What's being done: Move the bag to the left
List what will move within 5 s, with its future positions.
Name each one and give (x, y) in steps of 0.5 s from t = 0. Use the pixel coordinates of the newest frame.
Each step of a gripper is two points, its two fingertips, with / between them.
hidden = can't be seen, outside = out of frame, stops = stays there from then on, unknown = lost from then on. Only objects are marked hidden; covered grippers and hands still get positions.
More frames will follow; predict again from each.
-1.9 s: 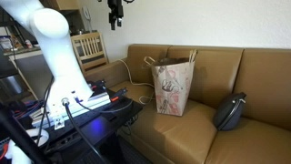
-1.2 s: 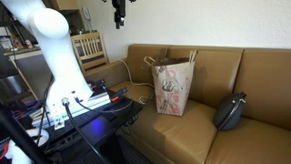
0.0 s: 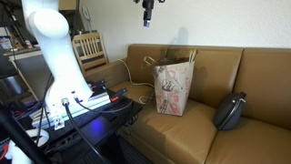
gripper: (148, 27)/(146, 27) (166, 39)/(165, 37) (172, 44)/(172, 42) (170, 48)/(170, 46) (170, 50)/(170, 48) (170, 49)/(171, 49) (170, 57)/(172, 55) (169, 57)/(172, 58) (169, 57)/(173, 58) (170, 62)/(174, 62) (172, 65)/(175, 65)

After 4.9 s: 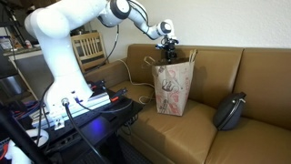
brown paper grocery bag: (172, 85) (173, 85) (171, 82) (169, 79) (157, 72) (145, 63) (136, 54) (134, 54) (134, 58) (134, 62) (133, 63)
gripper: (171, 64)/(175, 64) (174, 65)/(176, 65) (176, 64)/(176, 64) (173, 57)/(173, 57) (163, 50)/(163, 50) (150, 39)/(150, 39) (140, 30)/(140, 30) (139, 31)/(139, 31) (139, 36)/(139, 36) (141, 40)/(141, 40) (137, 43)/(137, 43)

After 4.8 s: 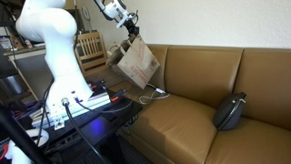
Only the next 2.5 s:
brown paper grocery bag: (134, 62) (131, 65) (128, 67) (126, 69) (125, 70) (124, 71)
gripper: (139, 41)/(139, 41) (138, 45)/(138, 45) (134, 52)/(134, 52) (131, 49)/(131, 50) (129, 49)/(129, 49) (132, 45)/(128, 46)

